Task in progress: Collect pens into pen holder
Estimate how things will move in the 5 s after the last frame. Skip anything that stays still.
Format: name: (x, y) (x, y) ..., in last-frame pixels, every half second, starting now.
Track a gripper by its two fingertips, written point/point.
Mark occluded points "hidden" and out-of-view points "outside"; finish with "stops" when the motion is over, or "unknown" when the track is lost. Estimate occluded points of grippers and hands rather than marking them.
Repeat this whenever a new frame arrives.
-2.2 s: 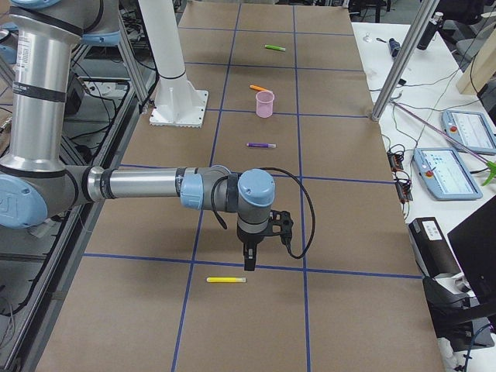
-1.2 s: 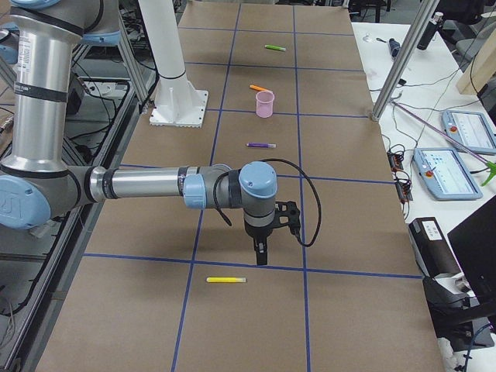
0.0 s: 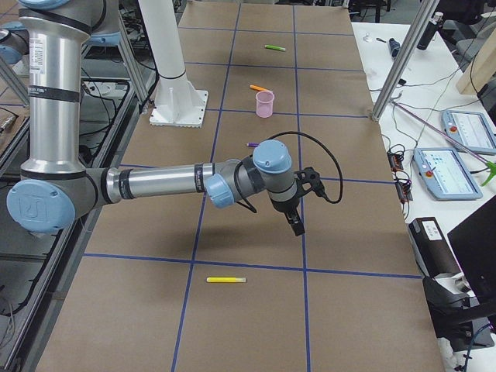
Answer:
green pen: (275, 48) (275, 48) (275, 48) (275, 48) (275, 48) (275, 48) (275, 48) (277, 47) (279, 46) (277, 56) (276, 65)
robot's left gripper: outside (287, 12)/(282, 18) (282, 35)/(278, 41) (280, 44)/(276, 50) (279, 47)/(277, 51) (280, 49)/(278, 52) (279, 50)/(278, 52) (279, 51)/(278, 52) (283, 50)/(282, 51) (292, 48)/(290, 49) (280, 65)/(277, 66)
robot's right gripper: (288, 205)/(299, 228) (288, 194)/(297, 215) (288, 194)/(297, 215) (288, 194)/(297, 215) (288, 194)/(297, 216) (288, 195)/(296, 216) (288, 195)/(296, 216) (288, 195)/(296, 216) (288, 194)/(296, 216) (289, 191)/(298, 212) (290, 189)/(300, 210)

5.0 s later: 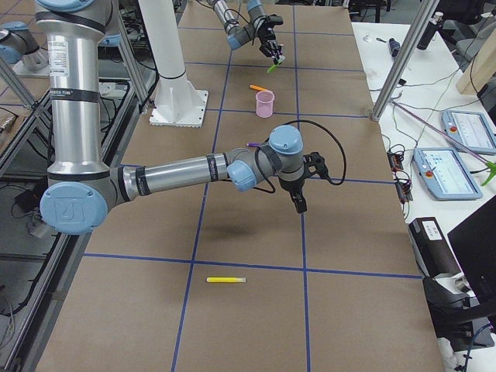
green pen: (276, 64) (272, 76) (267, 87) (267, 95) (266, 103) (266, 105) (266, 105) hidden hidden hidden (266, 105)
robot's left gripper: (281, 64)/(279, 64) (271, 81)/(268, 81) (271, 86)/(268, 86) (275, 85)/(263, 86) (282, 81)/(268, 85) (290, 75)/(278, 81) (287, 46)/(280, 51) (281, 37)/(275, 43) stops
robot's right gripper: (290, 189)/(300, 210) (291, 189)/(301, 209) (292, 188)/(301, 209) (292, 188)/(301, 209) (293, 182)/(303, 203) (292, 161)/(299, 182) (285, 138)/(289, 156) (274, 131)/(276, 146) (267, 131)/(267, 144) (265, 136)/(264, 145) (264, 142)/(263, 149)

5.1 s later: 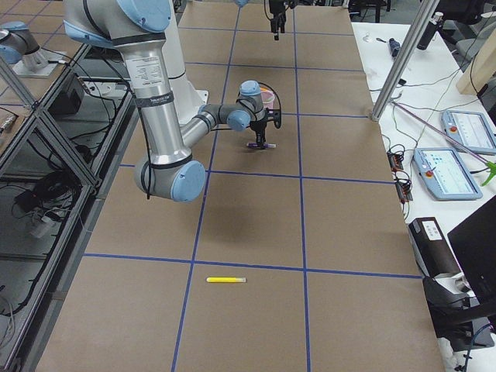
purple pen: (261, 145) (261, 145) (261, 145) (262, 143) (263, 141) (277, 117) (279, 106) (275, 100) (271, 93) (268, 98) (266, 105)
robot's right gripper: (264, 142)/(263, 149) (263, 143)/(263, 149) (263, 144)/(263, 150) (263, 144)/(263, 149) (264, 142)/(263, 145) (279, 119)/(279, 122) (280, 91)/(281, 93) (272, 87)/(273, 89) (274, 90)/(274, 93) (273, 87)/(274, 94) (276, 76)/(277, 93)

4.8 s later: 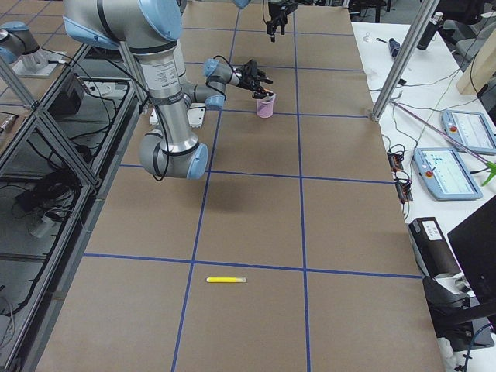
robot's left gripper: (283, 37)/(274, 44) (278, 45)/(272, 52) (270, 60)/(265, 68) (271, 75)/(266, 82) (269, 82)/(266, 87) (266, 86)/(263, 91) (262, 89)/(259, 93) stops
robot's right gripper: (274, 79)/(274, 93) (287, 85)/(286, 101) (302, 102)/(301, 118) (307, 115)/(310, 132) (306, 127)/(310, 144) (305, 129)/(309, 147) stops

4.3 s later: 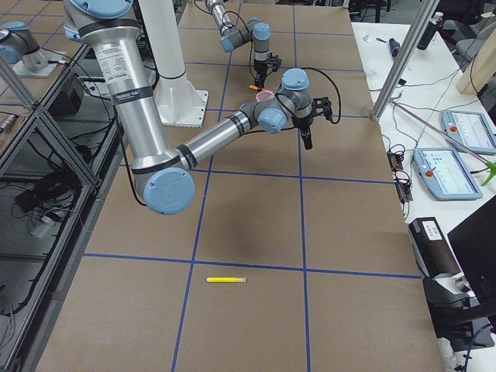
orange pen: (260, 89) (260, 89) (260, 89) (260, 89) (268, 84) (276, 79) (278, 79) (273, 86) hidden hidden (265, 105)
robot's left gripper: (262, 90)/(259, 93) (263, 90)/(261, 93) (263, 90)/(261, 94) (263, 91)/(261, 93) (267, 88)/(266, 89) (280, 77)/(279, 78) (282, 85)/(281, 85) (277, 86)/(275, 86) (276, 87)/(274, 87) (278, 85)/(269, 86) (278, 85)/(268, 87)

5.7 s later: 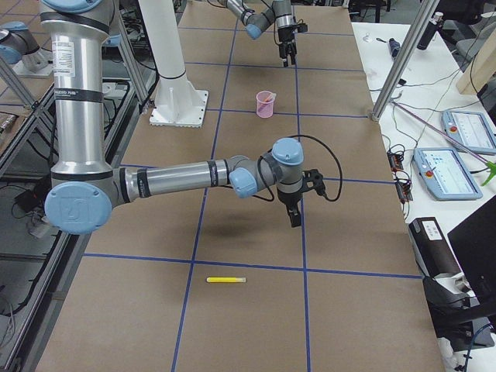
yellow pen: (226, 280) (226, 280) (226, 280) (226, 280) (226, 280) (226, 280) (226, 280) (229, 278) (231, 276) (238, 270) (262, 249)
robot's left gripper: (293, 68)/(286, 70) (298, 57)/(292, 59) (298, 56)/(291, 58) (297, 57)/(291, 58) (297, 57)/(291, 58) (297, 57)/(291, 58) (297, 57)/(291, 58) (297, 57)/(291, 59) (297, 57)/(291, 58) (297, 57)/(291, 58) (300, 48)/(294, 52)
robot's right gripper: (288, 203)/(295, 224) (253, 251)/(259, 275) (240, 270)/(242, 296) (241, 265)/(241, 289) (234, 268)/(234, 291) (232, 273)/(231, 289) (232, 274)/(232, 288) (231, 274)/(231, 286) (231, 277)/(231, 284) (242, 269)/(242, 273) (276, 238)/(276, 242)

